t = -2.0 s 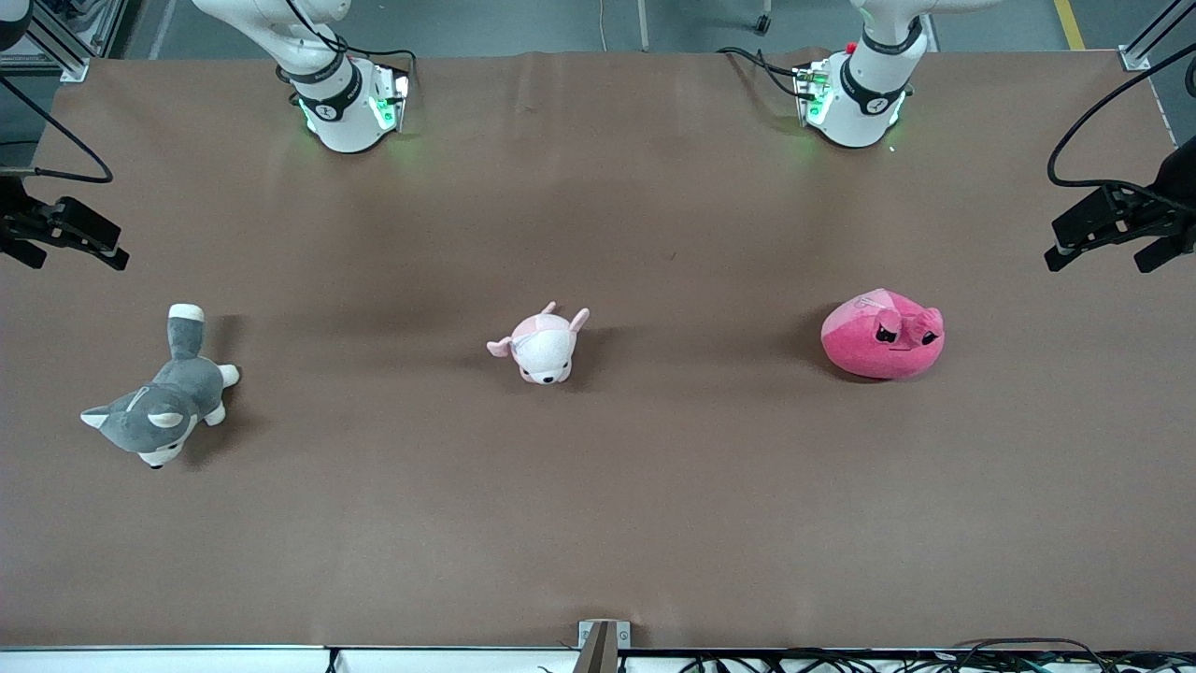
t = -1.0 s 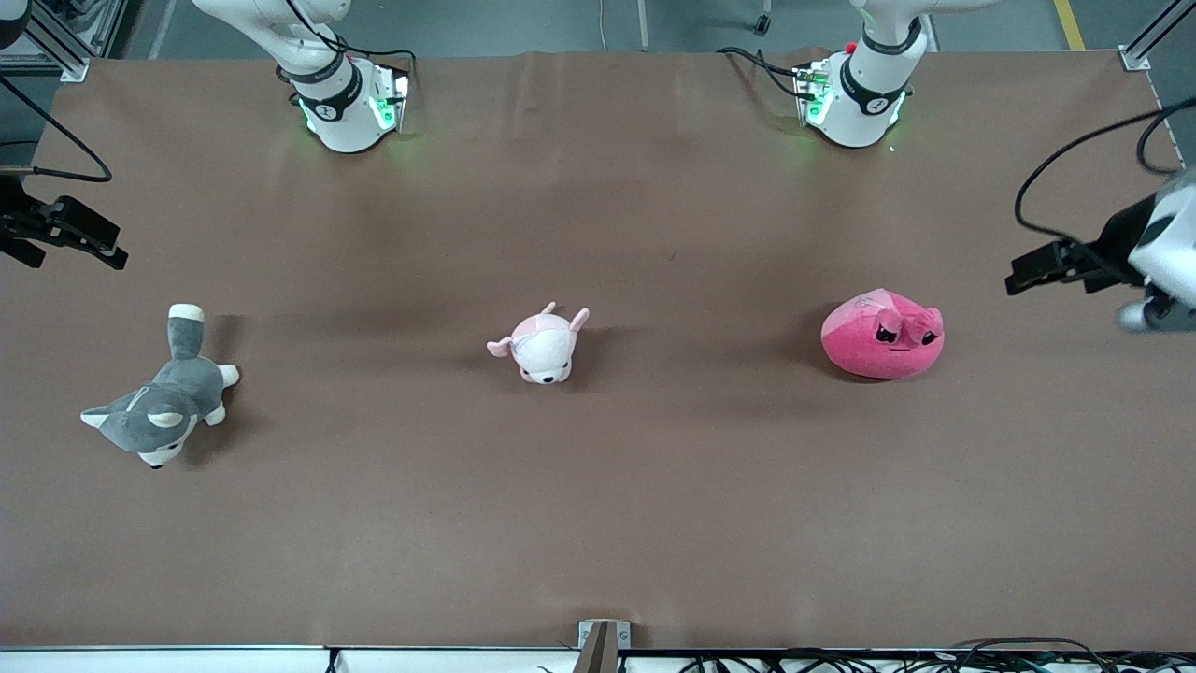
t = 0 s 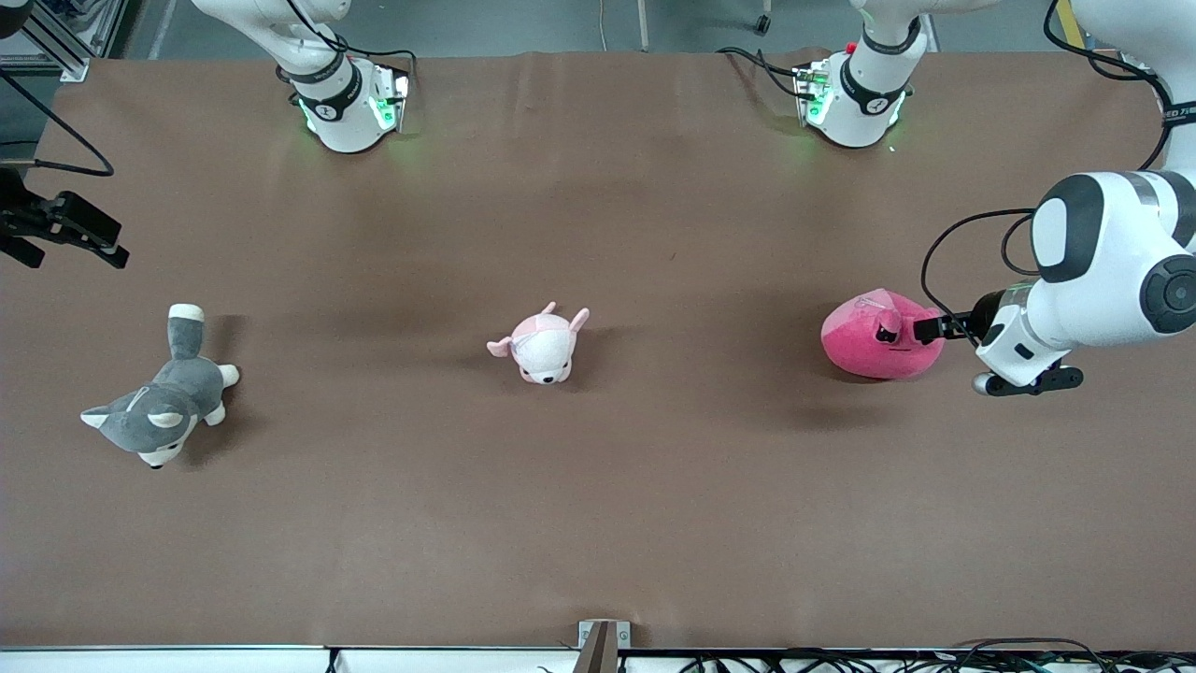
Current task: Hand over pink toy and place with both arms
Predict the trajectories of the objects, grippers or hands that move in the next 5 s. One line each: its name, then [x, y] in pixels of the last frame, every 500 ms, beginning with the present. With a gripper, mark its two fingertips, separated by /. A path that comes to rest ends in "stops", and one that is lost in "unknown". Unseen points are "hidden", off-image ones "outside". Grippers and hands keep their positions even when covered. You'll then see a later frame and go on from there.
bright pink round plush toy: [882, 335] [882, 335] [880, 334] [798, 295] [716, 257] [622, 248] [525, 247] [479, 248] stops
robot's left gripper: [920, 332]/[972, 326] [924, 327]/[949, 324] [928, 327]/[933, 326] [903, 297]/[908, 295] [757, 228]/[762, 226] [571, 195]/[576, 194] [490, 200]/[494, 198] [473, 202]/[478, 201] stops
robot's right gripper: [44, 261]/[123, 262] [123, 264]/[202, 255] [158, 264]/[231, 253] [189, 270]/[255, 257] [277, 267]/[314, 256] [300, 271]/[330, 261] [305, 278]/[332, 269] [333, 269]/[359, 259] [372, 252]/[401, 239] [397, 241]/[429, 227] [409, 235]/[443, 220]

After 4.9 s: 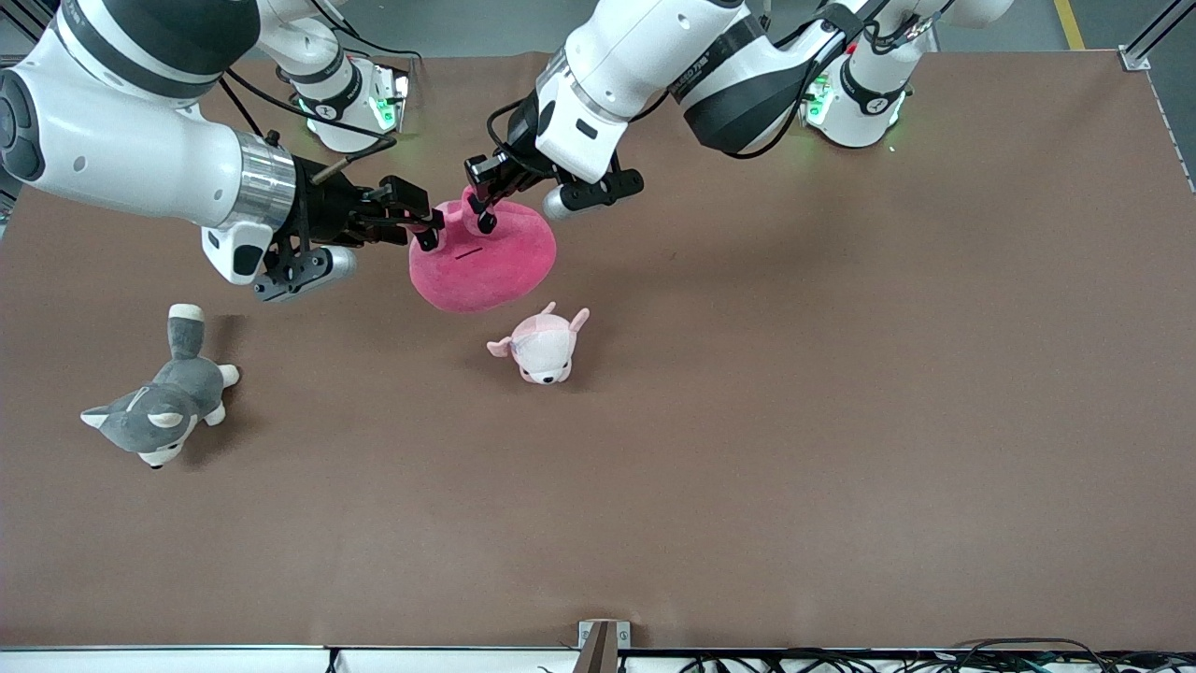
bright pink round plush toy: [482, 250] [486, 252] [483, 256] [461, 265] [394, 293] [357, 320] [350, 341] [342, 363] [355, 370] [363, 370] [367, 370]
robot's left gripper: [474, 207]/[478, 206] [474, 207]/[478, 206] [474, 208]/[479, 207] [461, 214]/[499, 207] [507, 244]/[564, 232] [701, 306]/[761, 285] [883, 272]/[959, 267] [1008, 251]/[1090, 252] [1065, 251]/[1147, 252] [1061, 249]/[1143, 249] [1073, 244]/[1155, 243]
robot's right gripper: [408, 236]/[443, 220] [427, 227]/[454, 214] [435, 225]/[440, 223] [428, 228]/[434, 225] [363, 258]/[368, 256] [287, 281]/[291, 280] [272, 311]/[276, 310] [300, 349]/[304, 348] [317, 359]/[320, 359] [328, 358]/[331, 359] [328, 361]/[331, 361]

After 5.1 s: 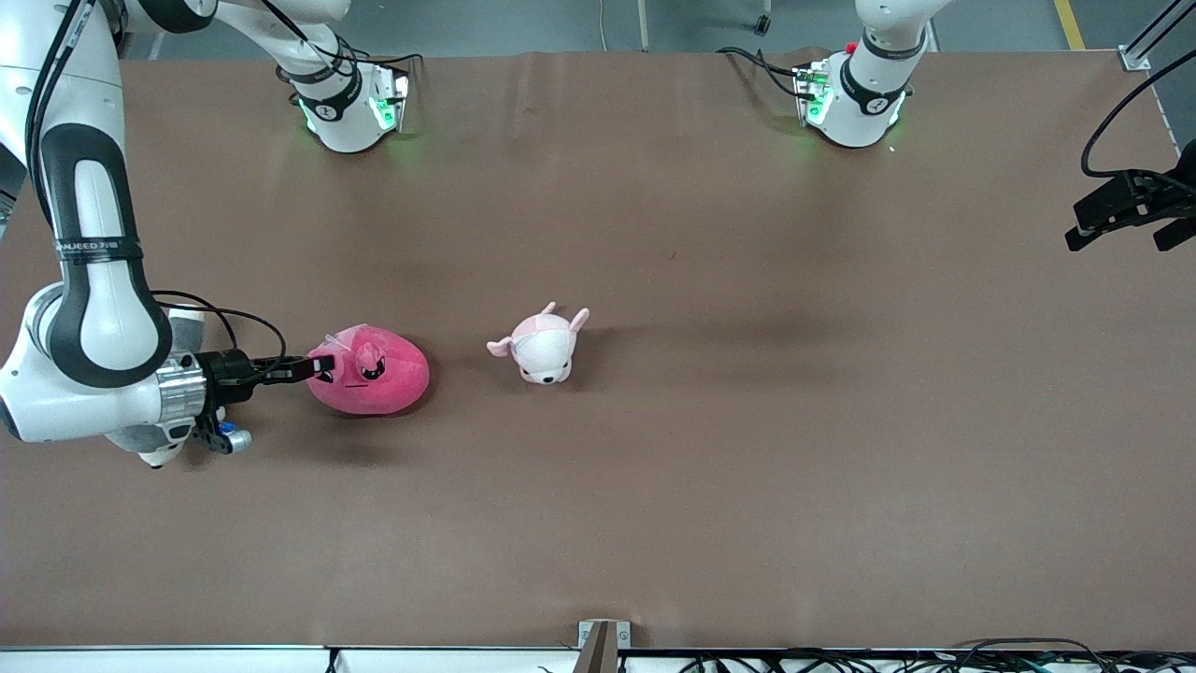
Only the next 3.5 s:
robot's right gripper: [328, 361]/[331, 361] [273, 358]/[293, 362] [107, 311]/[163, 316] outside/[84, 283] [25, 276]/[106, 279] [38, 249]/[117, 252] stops

